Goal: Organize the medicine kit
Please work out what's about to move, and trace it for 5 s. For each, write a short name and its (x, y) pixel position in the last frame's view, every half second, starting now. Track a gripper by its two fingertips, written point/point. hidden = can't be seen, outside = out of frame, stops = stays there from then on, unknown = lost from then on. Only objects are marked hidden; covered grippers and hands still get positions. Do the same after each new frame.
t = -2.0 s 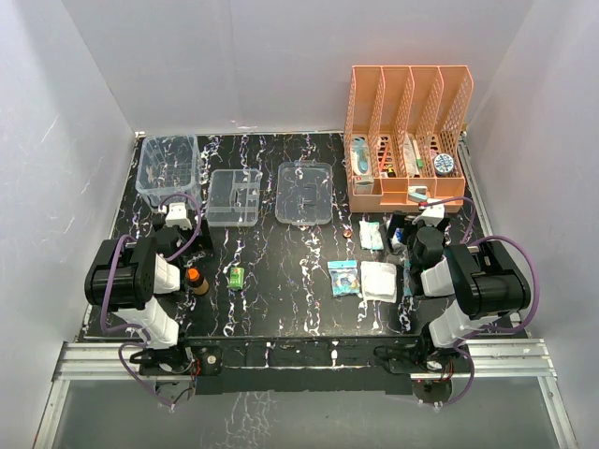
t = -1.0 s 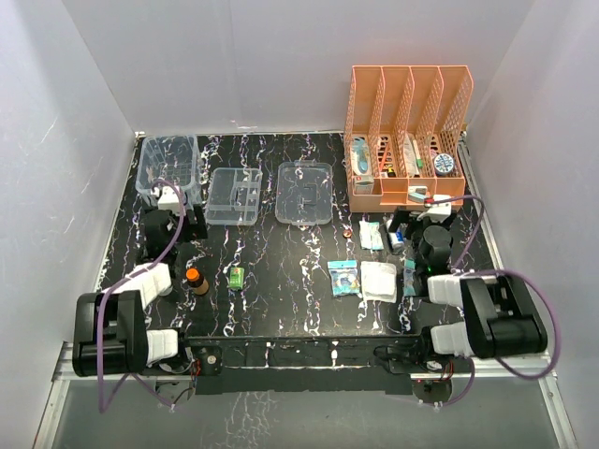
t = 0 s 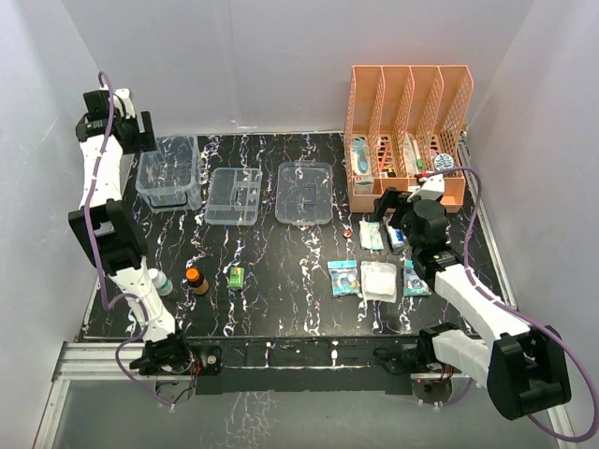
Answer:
clear plastic storage box: (169, 171) (171, 171) (173, 171) (196, 179) (252, 201) (272, 250) (280, 259) (279, 262) stops
robot's left gripper: (130, 150)/(156, 147) (140, 168)/(161, 166) (151, 170)/(153, 170) (162, 156)/(163, 157) (244, 175)/(245, 176) (271, 230)/(272, 232) (282, 234)/(282, 236) (287, 238)/(287, 240) (290, 238)/(290, 243) (290, 229)/(291, 242) (277, 194)/(287, 219)
robot's right gripper: (377, 199)/(408, 203) (368, 206)/(399, 208) (366, 207)/(397, 209) (362, 213)/(393, 215) (374, 206)/(408, 212) (388, 209)/(423, 219) stops

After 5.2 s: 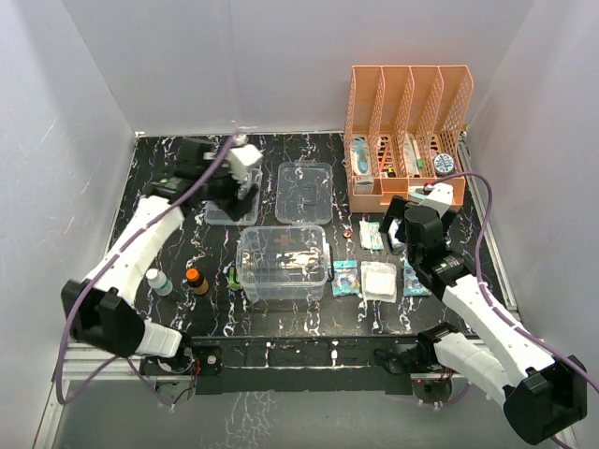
white bottle with green label: (160, 283) (160, 283) (160, 283) (160, 283) (160, 283) (160, 283) (140, 248) (154, 214) (221, 189) (262, 208) (268, 229)
robot's left gripper: (234, 186)/(253, 208) (153, 222)/(181, 233) (146, 262)/(171, 269) (133, 277)/(160, 284) (142, 281)/(169, 286) (152, 282)/(167, 285) (148, 277)/(162, 279) (125, 203)/(139, 209) (212, 182)/(221, 193) (261, 203)/(265, 218) (270, 214)/(271, 230)
robot's right gripper: (390, 213)/(425, 223) (378, 217)/(414, 224) (376, 211)/(413, 217) (375, 215)/(412, 220) (376, 218)/(413, 222) (378, 217)/(415, 222) (379, 217)/(416, 222) (380, 225)/(417, 231) (382, 226)/(419, 233) (392, 226)/(429, 235) (393, 227)/(430, 237)

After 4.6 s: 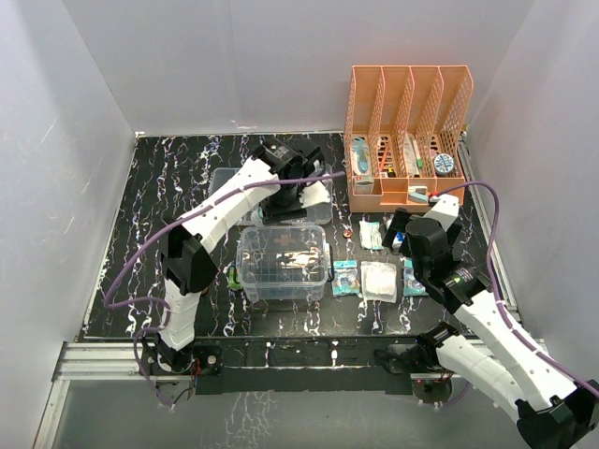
white bottle with green label: (266, 216) (269, 234) (271, 252) (276, 264) (274, 264) (278, 262) (279, 259) (282, 265) (285, 270) stops
robot's left gripper: (262, 207)/(266, 222) (271, 217)/(271, 233) (270, 241)/(269, 257) (271, 257)/(273, 273) (271, 266)/(275, 281) (270, 255)/(272, 270) (272, 252)/(274, 266) (275, 240)/(278, 267) (279, 190)/(292, 220) (161, 217)/(192, 234) (183, 260)/(208, 277)
robot's right gripper: (392, 227)/(429, 237) (393, 227)/(430, 237) (394, 227)/(431, 238) (395, 227)/(432, 238) (396, 227)/(432, 238) (397, 226)/(434, 237) (397, 226)/(434, 237) (396, 226)/(433, 238) (396, 226)/(433, 238) (370, 210)/(407, 215) (365, 206)/(403, 210)

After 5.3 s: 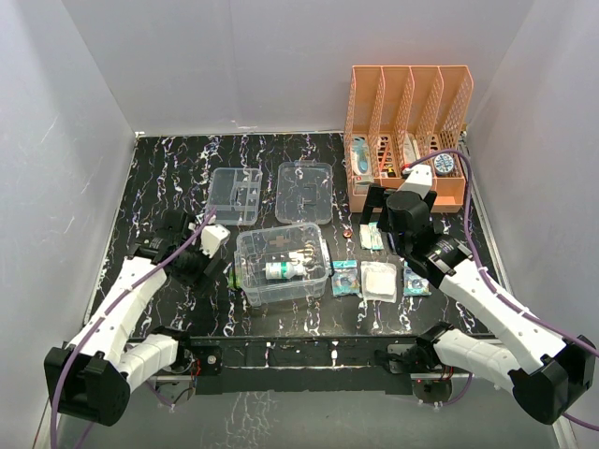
amber bottle with orange cap: (197, 282) (197, 282) (197, 282) (197, 282) (191, 230) (211, 198) (241, 206) (254, 234) (262, 256) (261, 264) (257, 263)
robot's left gripper: (185, 271)/(208, 290) (183, 274)/(204, 291) (186, 276)/(205, 290) (192, 280)/(202, 288) (183, 231)/(194, 240) (209, 185)/(217, 198) (238, 195)/(241, 211) (253, 226)/(253, 241) (254, 251)/(252, 266) (257, 257)/(255, 270) (260, 251)/(257, 269)
robot's right gripper: (367, 203)/(404, 208) (366, 203)/(404, 208) (365, 202)/(403, 207) (365, 203)/(403, 208) (365, 204)/(403, 210) (366, 203)/(404, 209) (371, 204)/(409, 210) (375, 209)/(413, 216) (377, 212)/(415, 219) (381, 216)/(419, 223) (379, 218)/(417, 225)

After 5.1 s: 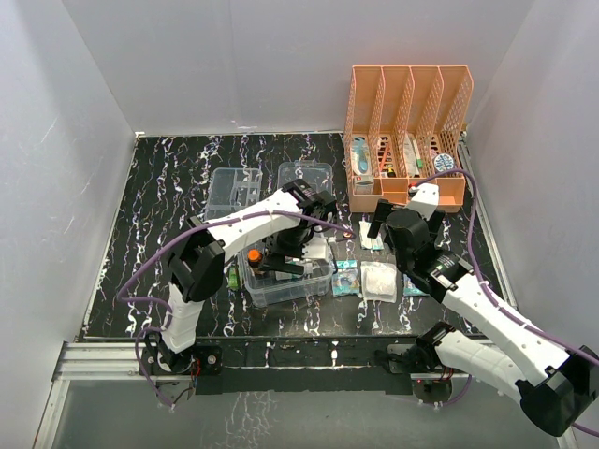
amber bottle with orange cap: (256, 263) (275, 257) stops
white gauze packet: (378, 282) (378, 282) (378, 282) (378, 282) (378, 282) (378, 282) (378, 282) (380, 280) (383, 279) (367, 240) (317, 237)
robot's left gripper: (264, 243)/(260, 270) (267, 238)/(264, 265) (279, 196)/(289, 228) (188, 156)/(223, 170) (189, 171)/(222, 176) (194, 173)/(226, 178) (198, 171)/(229, 175) (195, 183)/(227, 186) stops
robot's right gripper: (378, 217)/(416, 224) (379, 217)/(417, 224) (378, 211)/(417, 217) (386, 212)/(422, 217) (384, 230)/(418, 231) (368, 249)/(399, 251) (359, 269)/(387, 272) (363, 276)/(382, 278) (374, 279)/(377, 279) (365, 225)/(367, 226) (289, 226)/(291, 226)

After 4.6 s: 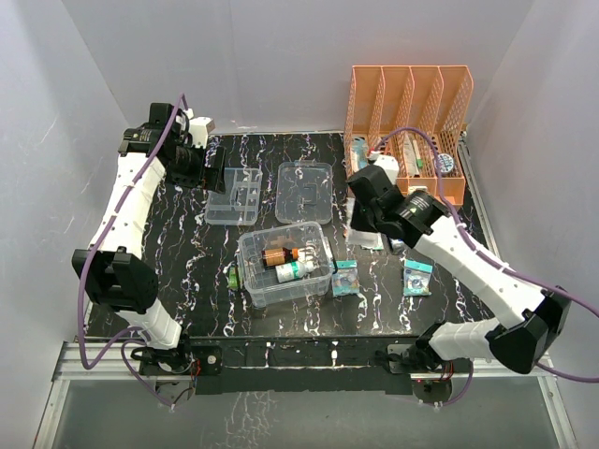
white gauze packet: (361, 226) (307, 240) (268, 251) (264, 257) (261, 262) (257, 267) (256, 269) (256, 269) (258, 270) (262, 270) (265, 270)
robot's left gripper: (194, 186)/(225, 191) (194, 186)/(225, 190) (195, 186)/(226, 191) (195, 187)/(226, 192) (195, 189)/(226, 193) (196, 189)/(227, 193) (196, 216)/(225, 220) (203, 255)/(224, 256) (214, 265)/(233, 265) (223, 273)/(240, 274) (225, 277)/(237, 278)
robot's right gripper: (354, 220)/(356, 220) (282, 229)/(284, 229) (258, 249)/(260, 249) (255, 259)/(257, 259) (253, 264)/(254, 265) (253, 258)/(263, 259) (255, 237)/(273, 237) (270, 224)/(290, 224) (286, 223)/(307, 224) (296, 219)/(317, 222) (303, 218)/(324, 221)

